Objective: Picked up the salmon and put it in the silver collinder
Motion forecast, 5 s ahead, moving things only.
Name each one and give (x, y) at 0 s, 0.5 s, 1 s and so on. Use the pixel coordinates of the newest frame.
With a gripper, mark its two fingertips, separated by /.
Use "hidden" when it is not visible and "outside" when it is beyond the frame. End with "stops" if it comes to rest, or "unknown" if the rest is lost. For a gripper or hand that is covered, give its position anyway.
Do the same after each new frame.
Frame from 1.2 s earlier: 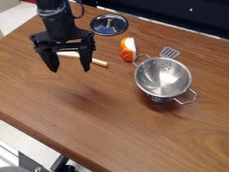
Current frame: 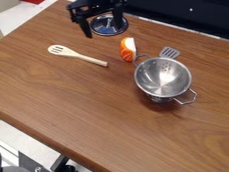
orange and white salmon sushi: (128, 49) (127, 50) (126, 50) (126, 50) (127, 51) (128, 51) (129, 45) (129, 31) (135, 40) (147, 56) (160, 71)
black robot gripper: (90, 38)/(119, 28) (98, 42)/(126, 34) (107, 47)/(133, 40) (115, 52)/(138, 46) (117, 56)/(138, 50) (119, 60)/(138, 54) (119, 54)/(138, 48) (118, 40)/(139, 34) (124, 51)/(146, 44) (136, 66)/(160, 59) (148, 81)/(173, 74)

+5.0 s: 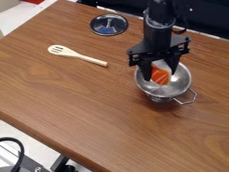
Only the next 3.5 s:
orange and white salmon sushi: (160, 71) (161, 70) (161, 70) (162, 76) (162, 82) stops
black robot gripper: (148, 81)/(173, 74) (149, 80)/(173, 73) (149, 79)/(173, 73) (146, 82)/(173, 75) (144, 85)/(174, 77) (143, 80)/(175, 72) (132, 74)/(165, 65) (111, 73)/(145, 65)

